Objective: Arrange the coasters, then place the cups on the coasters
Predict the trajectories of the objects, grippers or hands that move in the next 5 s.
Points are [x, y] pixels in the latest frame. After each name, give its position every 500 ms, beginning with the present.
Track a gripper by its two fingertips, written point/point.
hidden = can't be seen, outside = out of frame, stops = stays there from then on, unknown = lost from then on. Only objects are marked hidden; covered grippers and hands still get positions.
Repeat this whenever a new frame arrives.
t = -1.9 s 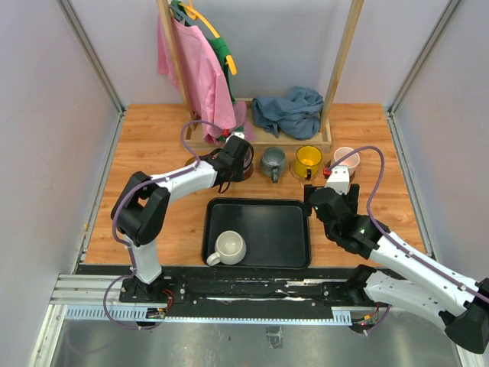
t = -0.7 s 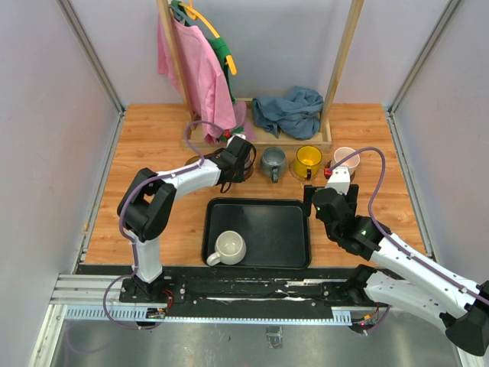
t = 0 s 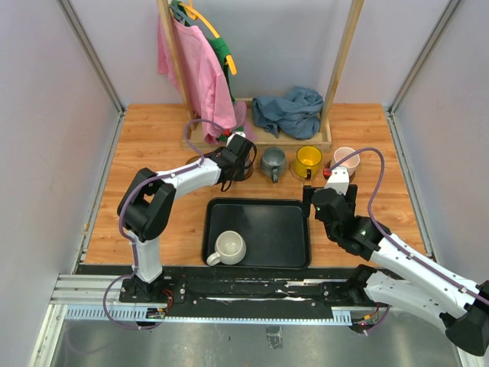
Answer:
robot's left gripper: [233, 174]/[239, 175] [231, 173]/[242, 174] [227, 171]/[247, 172] [214, 191]/[235, 194] [208, 217]/[227, 222] [206, 248]/[227, 255] [202, 253]/[223, 259] [208, 252]/[226, 257] [221, 257]/[232, 261] [212, 259]/[230, 264] [215, 254]/[232, 260]
robot's right gripper: [308, 199]/[338, 198] [306, 199]/[336, 198] [306, 199]/[335, 198] [304, 200]/[334, 200] [300, 202]/[329, 201] [299, 203]/[327, 202] stops

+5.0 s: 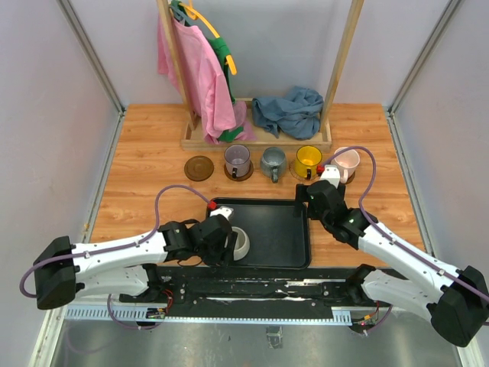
white mug: [234, 243] [235, 239] [233, 235] [229, 227] [226, 221] hidden [197, 162] [198, 154] [196, 156] stops
robot's left gripper: [215, 253]/[233, 259] [219, 251]/[235, 258] [222, 252]/[228, 255] [220, 250]/[225, 252] [212, 231]/[217, 232] [188, 205]/[192, 205] [191, 178]/[195, 179] [191, 173]/[195, 173] [193, 174]/[197, 174] [194, 179]/[198, 179] [193, 179]/[197, 179]

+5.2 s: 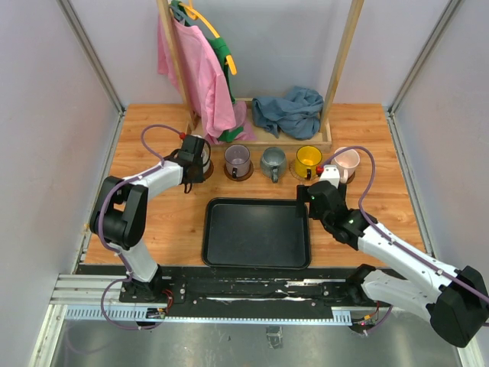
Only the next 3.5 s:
robot's left gripper: [192, 179]/[198, 178] [189, 176]/[201, 176] [186, 179]/[198, 179] [181, 180]/[195, 179] [179, 170]/[198, 168] [170, 161]/[189, 157] [152, 163]/[173, 155] [153, 182]/[178, 174]
robot's right gripper: [300, 203]/[327, 202] [298, 204]/[325, 203] [297, 204]/[325, 203] [297, 204]/[324, 203] [296, 204]/[324, 203] [306, 197]/[334, 198] [369, 183]/[396, 201] [375, 192]/[402, 212]

